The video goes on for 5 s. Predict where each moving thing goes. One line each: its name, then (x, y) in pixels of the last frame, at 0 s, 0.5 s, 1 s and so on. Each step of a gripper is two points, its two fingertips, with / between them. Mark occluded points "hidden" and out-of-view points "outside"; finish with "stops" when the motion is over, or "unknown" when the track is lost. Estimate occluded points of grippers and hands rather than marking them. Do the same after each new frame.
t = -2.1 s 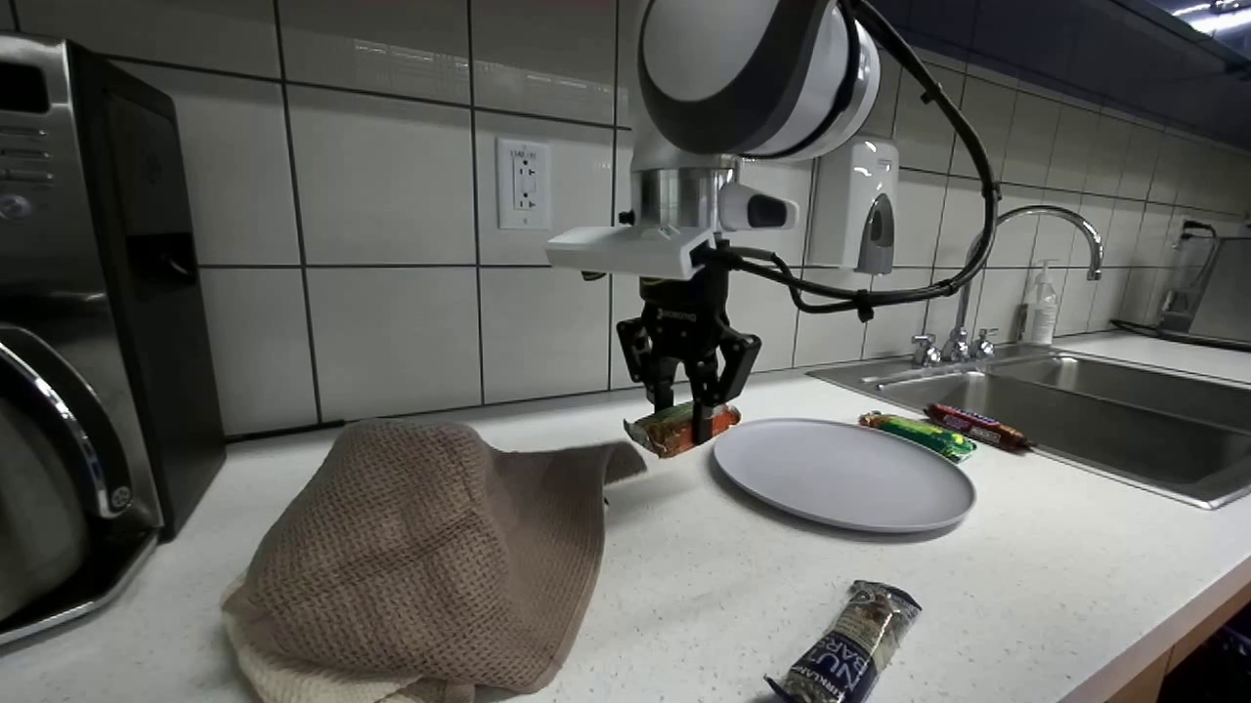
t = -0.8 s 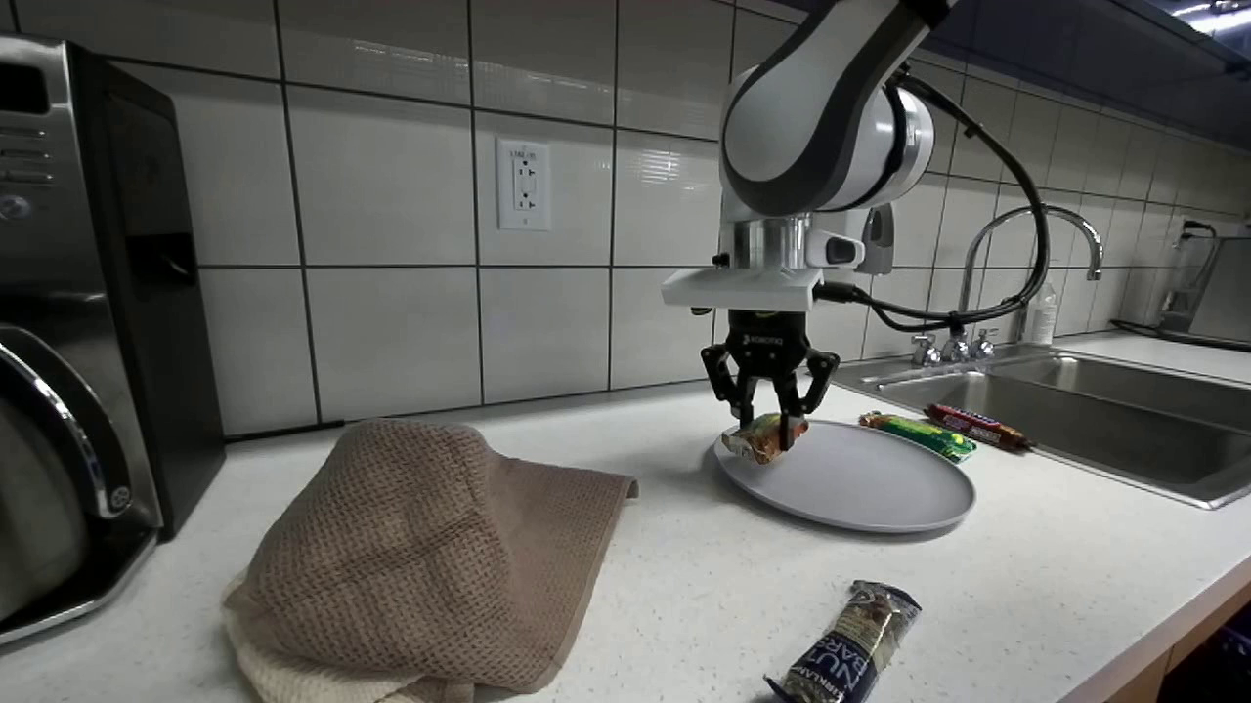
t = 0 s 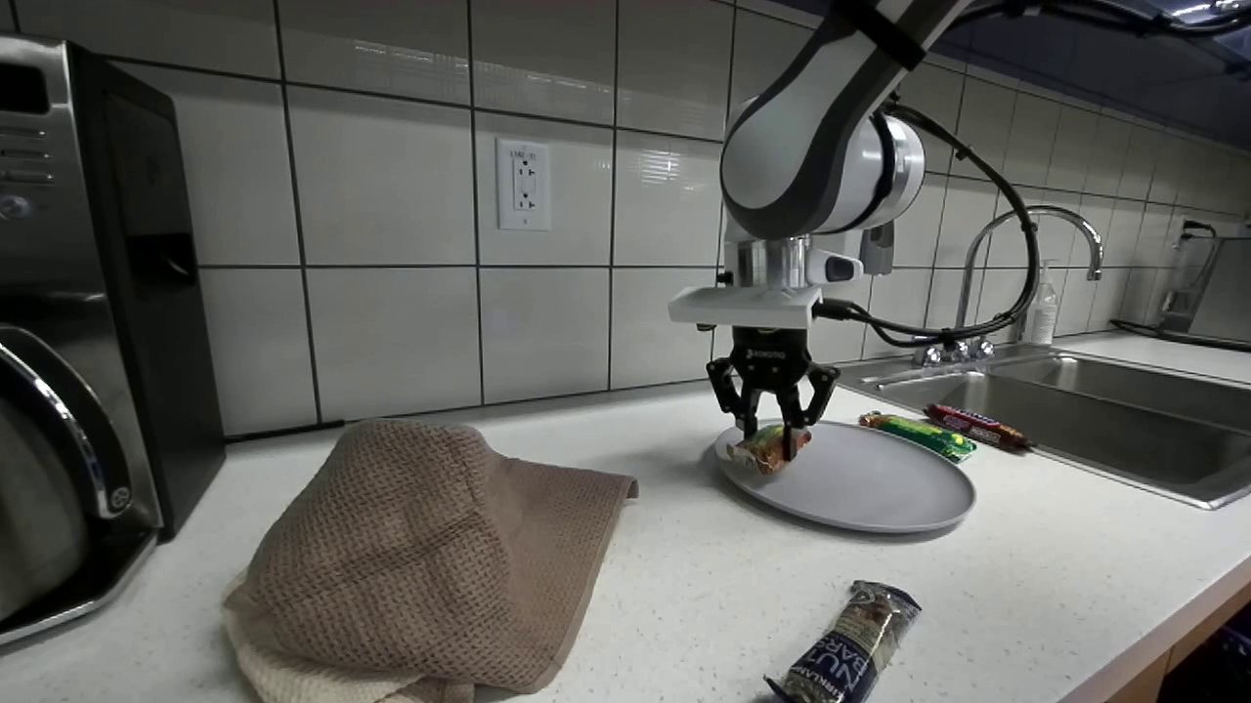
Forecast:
gripper: (789, 458)/(753, 452) (793, 436)/(719, 423) (770, 426)/(687, 410) (770, 446)/(677, 423) (800, 480)/(690, 449) (855, 516)/(725, 474) (903, 563)/(758, 507) (945, 615)/(792, 547) (957, 633)/(805, 562) (948, 667)/(801, 591) (935, 688)/(798, 613)

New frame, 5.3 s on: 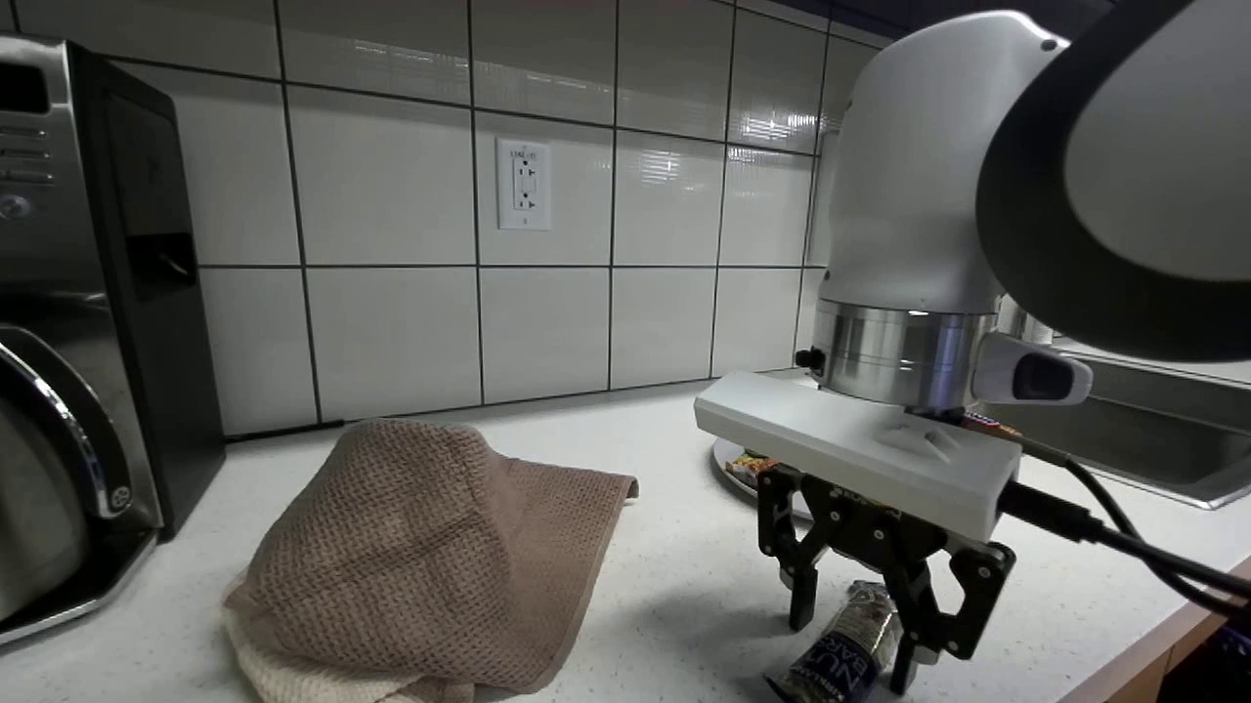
dark blue nut bar: (846, 650) (806, 618) (766, 586) (762, 529) (785, 476) (819, 443) (835, 438) (836, 449) (833, 459) (828, 472) (826, 480)
gripper: (901, 680)/(801, 624) (838, 639)/(796, 615) (800, 595)/(762, 573) (789, 531)/(753, 512) (813, 480)/(780, 465) (842, 447)/(810, 435) (858, 442)/(826, 433) (853, 456)/(822, 448) (850, 466)/(820, 458) (847, 478)/(813, 469) (868, 471)/(787, 451)

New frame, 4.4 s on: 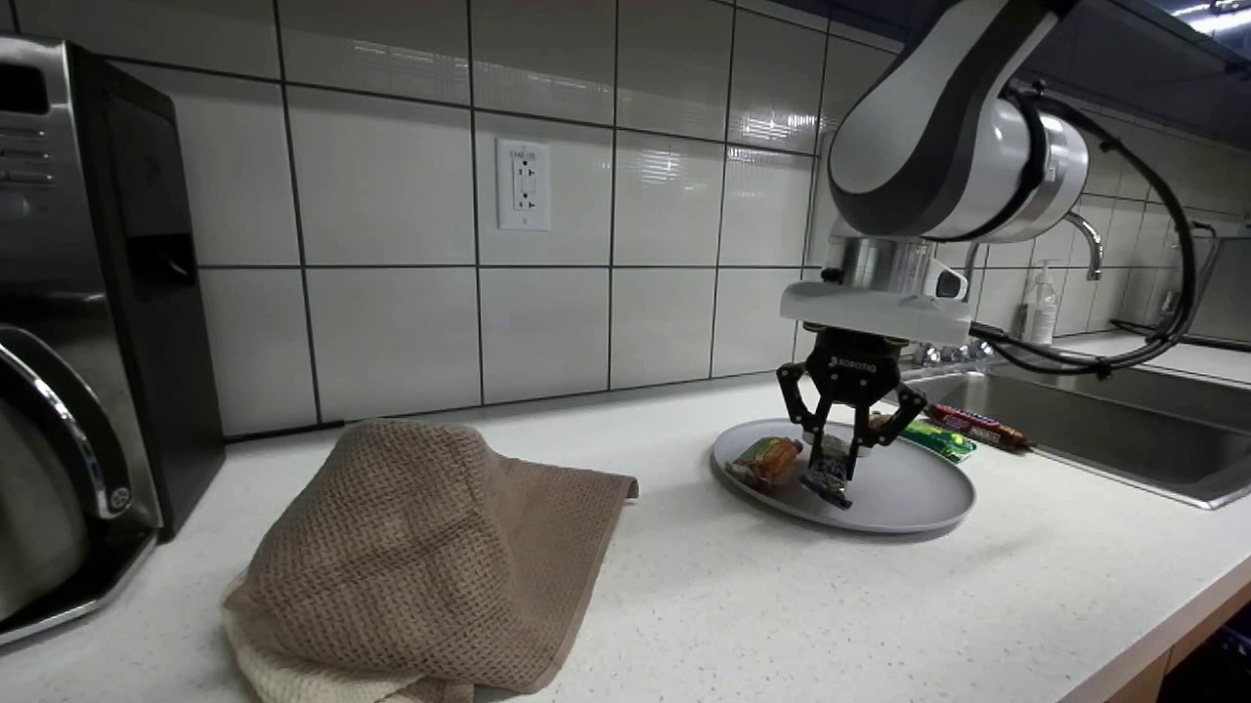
gripper: (846, 476)/(816, 469) (864, 474)/(792, 456) (873, 455)/(786, 433) (904, 422)/(816, 403) (965, 400)/(872, 385) (1000, 388)/(906, 378) (1023, 361)/(932, 356) (996, 373)/(912, 370) (994, 372)/(910, 369) (993, 374)/(910, 372) (995, 381)/(911, 381)

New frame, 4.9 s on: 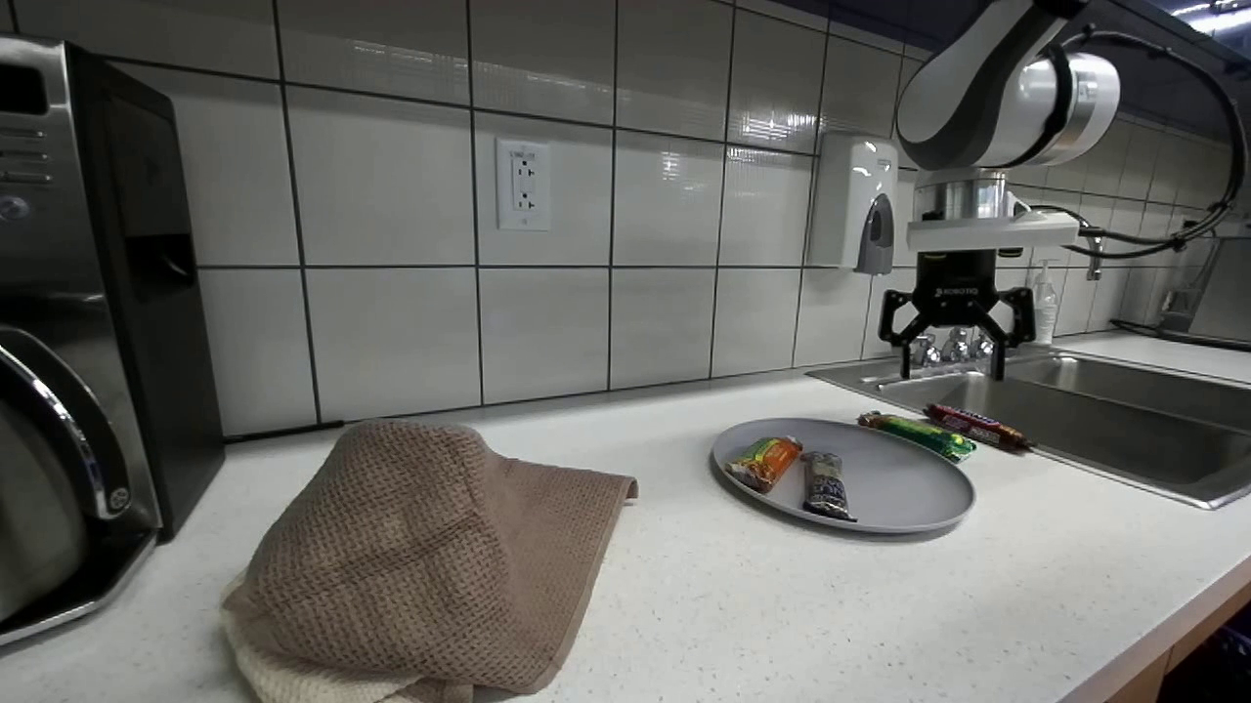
gripper: (993, 380)/(910, 379) (997, 389)/(917, 393) (990, 395)/(917, 400) (976, 393)/(912, 400) (976, 402)/(918, 411) (969, 410)/(913, 420) (964, 414)/(911, 424) (965, 417)/(912, 428) (967, 421)/(915, 431) (969, 424)/(917, 435) (960, 432)/(926, 439)

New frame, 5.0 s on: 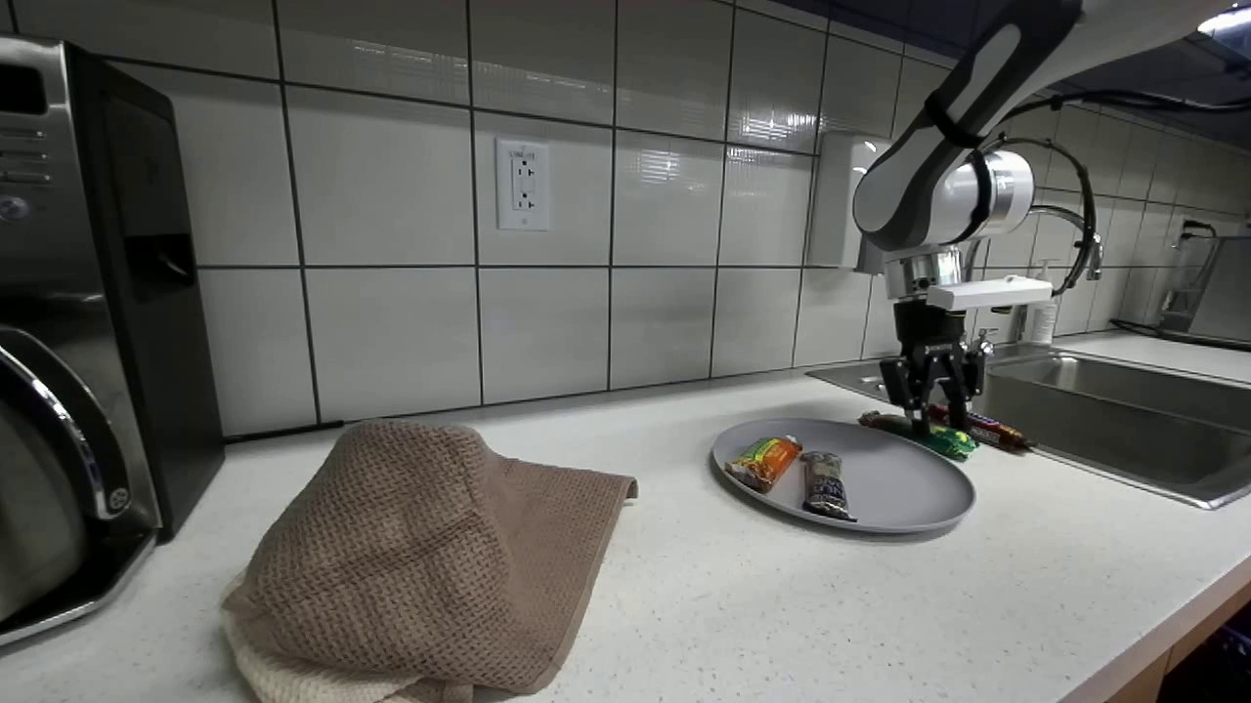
green snack bar: (919, 434) (922, 432) (916, 429) (911, 420) (906, 411) (892, 415) (861, 429) (850, 436) (851, 446) stops
gripper: (960, 432)/(926, 439) (954, 434)/(931, 439) (947, 432)/(924, 437) (943, 422)/(921, 426) (938, 412)/(916, 417) (926, 417)/(904, 421) (894, 430)/(871, 435) (879, 436)/(855, 442) (883, 443)/(855, 450) (894, 429)/(841, 441) (909, 415)/(854, 425)

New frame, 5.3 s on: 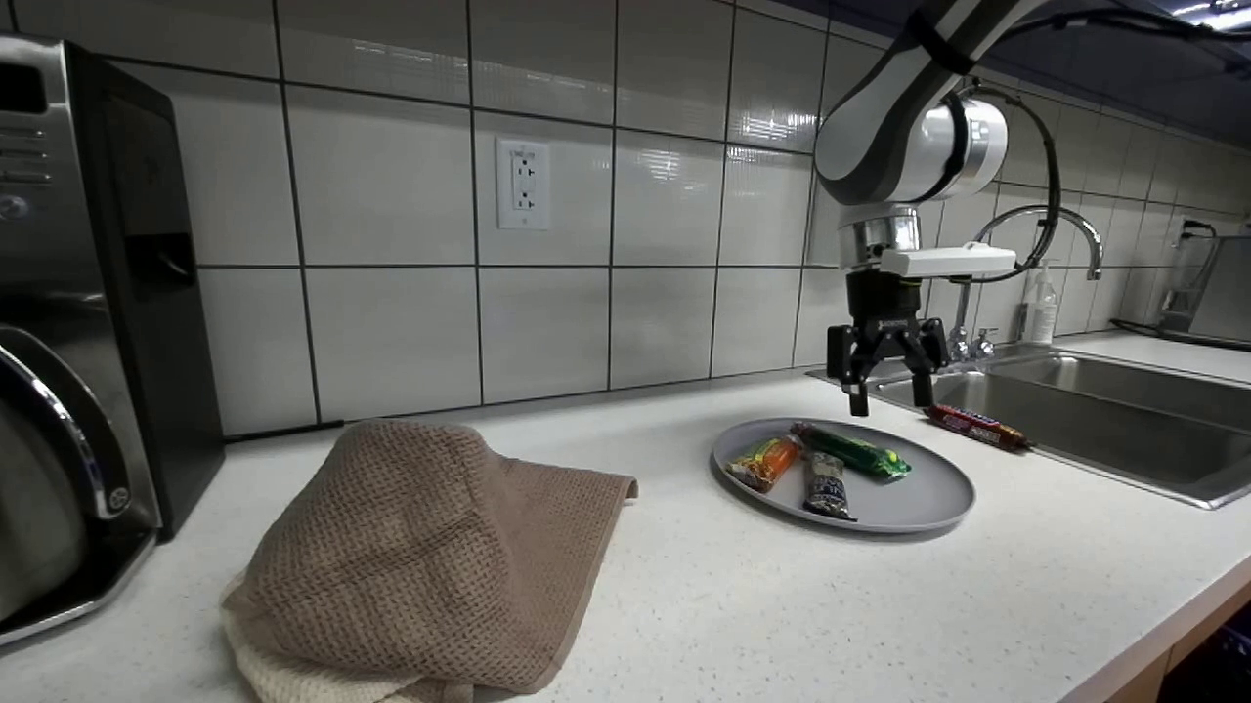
gripper: (921, 408)/(866, 418) (952, 404)/(895, 413) (976, 399)/(919, 408) (985, 396)/(932, 404) (989, 398)/(938, 407) (990, 404)/(940, 412) (991, 411)/(940, 419) (991, 415)/(940, 421) (988, 418)/(938, 424) (975, 425)/(941, 428) (963, 429)/(953, 430)

